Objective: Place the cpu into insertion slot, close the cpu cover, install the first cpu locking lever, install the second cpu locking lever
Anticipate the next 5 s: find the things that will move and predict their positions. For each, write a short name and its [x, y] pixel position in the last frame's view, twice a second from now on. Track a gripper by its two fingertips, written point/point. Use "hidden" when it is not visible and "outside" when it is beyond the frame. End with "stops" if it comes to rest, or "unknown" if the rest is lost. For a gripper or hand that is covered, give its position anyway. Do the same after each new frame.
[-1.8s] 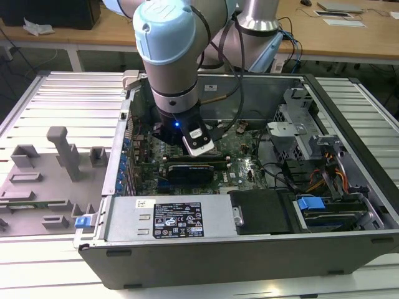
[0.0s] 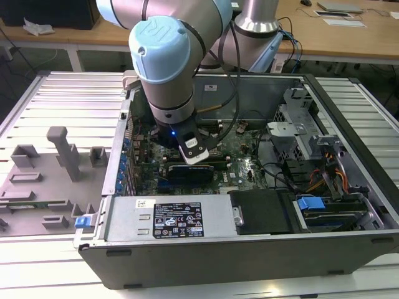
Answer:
gripper: [185, 154]/[185, 154] [185, 153]/[185, 153] [185, 148]/[185, 148] [186, 147]/[185, 147] [190, 147]/[190, 147] [197, 147]/[197, 147] [199, 146]/[199, 146] [201, 142]/[200, 142] stops

